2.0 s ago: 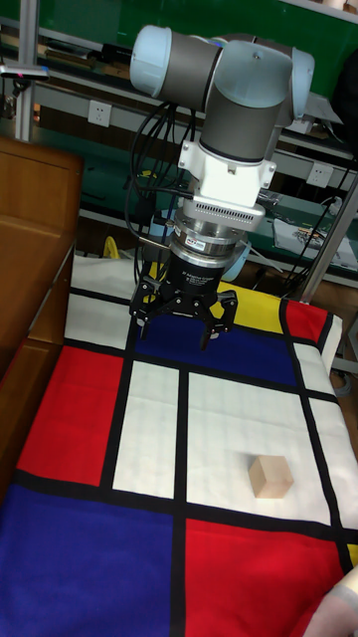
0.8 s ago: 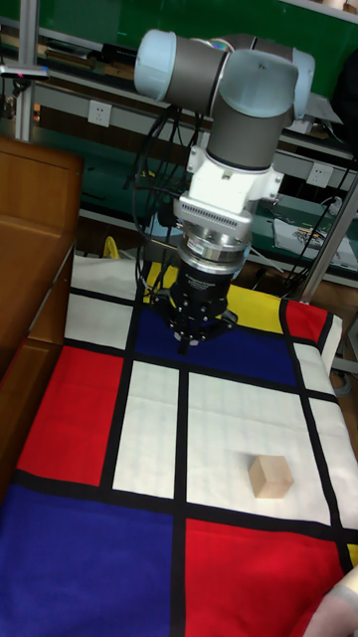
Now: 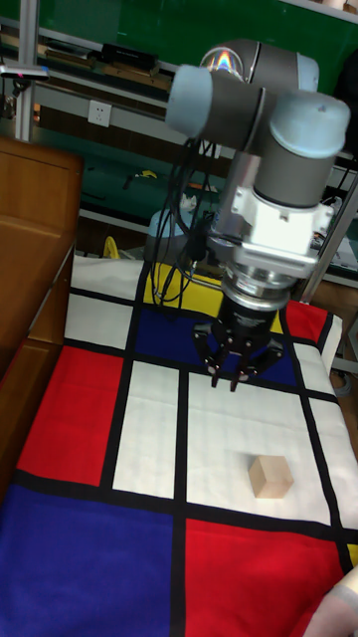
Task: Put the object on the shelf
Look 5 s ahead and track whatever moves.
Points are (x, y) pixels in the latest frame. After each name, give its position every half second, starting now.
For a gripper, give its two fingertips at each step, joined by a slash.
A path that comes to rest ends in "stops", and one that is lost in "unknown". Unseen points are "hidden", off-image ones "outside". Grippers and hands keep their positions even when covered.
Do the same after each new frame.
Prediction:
black two-finger gripper: (214, 386)/(233, 390) (225, 404)/(244, 407) (230, 407)/(248, 411) (233, 410)/(250, 414) (234, 411)/(250, 415) (242, 413)/(252, 415) (250, 415)/(254, 416) (257, 420)/(261, 421) (264, 438)/(276, 439) (275, 465)/(299, 467) (280, 485)/(312, 486)

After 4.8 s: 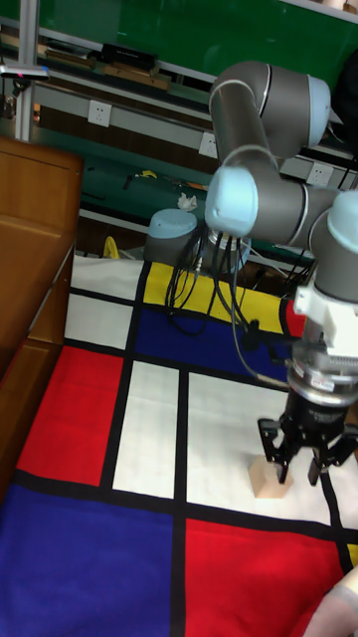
black two-finger gripper: (282, 482)/(313, 484) (278, 489)/(312, 490) (273, 495)/(310, 493) (262, 491)/(302, 489) (251, 487)/(294, 485) (252, 483)/(295, 483) (256, 479)/(298, 482) (256, 480)/(297, 482) (255, 481)/(295, 482) (253, 482)/(294, 483) (259, 475)/(300, 478)

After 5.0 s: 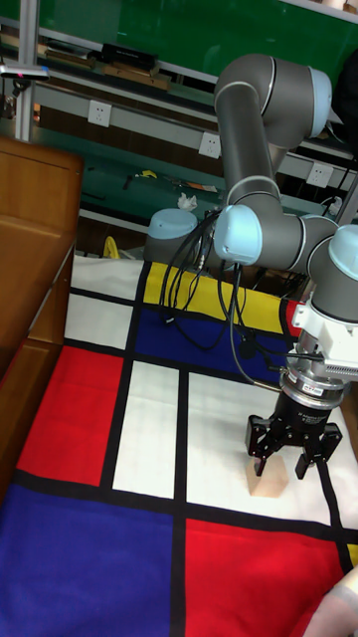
wooden cube: (267, 476) (267, 476) (267, 476) (266, 476) (265, 477) (265, 478) (261, 461) (256, 444) (253, 429) (250, 419) (248, 410)
black two-finger gripper: (259, 475)/(300, 478) (255, 477)/(295, 480) (251, 478)/(291, 482) (248, 481)/(287, 485) (247, 483)/(284, 489) (246, 486)/(281, 493) (242, 468)/(277, 476) (237, 451)/(274, 458) (233, 436)/(271, 443) (231, 426)/(269, 434) (228, 418)/(266, 425)

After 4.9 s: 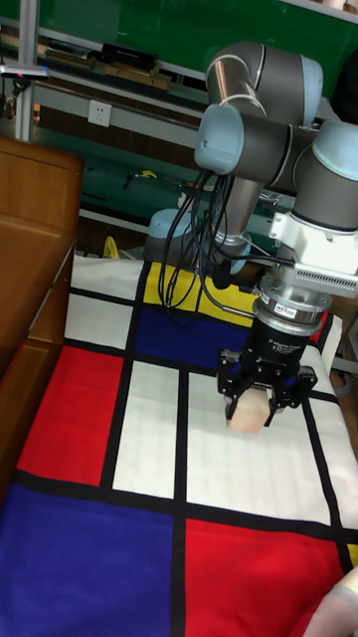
wooden cube: (248, 410) (245, 407) (222, 381) (187, 341) (168, 329) (157, 325) (147, 327) (121, 307) (91, 283) (64, 266) (43, 262)
black two-finger gripper: (229, 419)/(267, 426) (225, 415)/(263, 422) (202, 389)/(240, 396) (165, 350)/(204, 355) (147, 338)/(185, 344) (135, 334)/(173, 340) (124, 332)/(163, 343) (98, 314)/(138, 324) (67, 291)/(110, 299) (42, 275)/(85, 283) (24, 271)/(64, 279)

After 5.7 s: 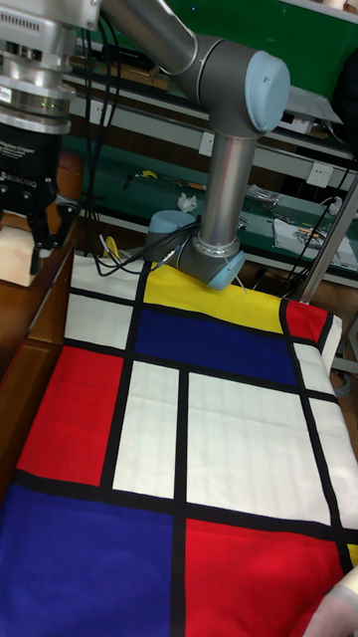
wooden cube: (12, 256) (6, 251) (2, 248) (1, 256) (1, 264) (2, 269) (3, 268) (3, 265) stops
black two-finger gripper: (0, 265)/(34, 274) (0, 260)/(25, 268) (0, 257)/(17, 265) (0, 265)/(14, 273) (0, 273)/(16, 280) (0, 279)/(21, 285) (0, 278)/(22, 283) (0, 276)/(22, 280) (0, 273)/(22, 276) (0, 270)/(24, 272) (0, 266)/(25, 267)

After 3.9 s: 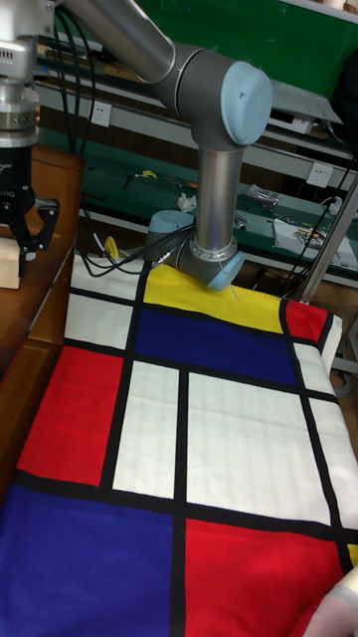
black two-finger gripper: (0, 274)/(22, 277) (0, 270)/(23, 273) (0, 267)/(25, 268) (0, 260)/(25, 261) (0, 241)/(16, 243) (4, 240)/(20, 242) (7, 238)/(24, 242) (7, 236)/(21, 239) (3, 231)/(10, 233) (8, 238)/(14, 240) (12, 246)/(18, 247)

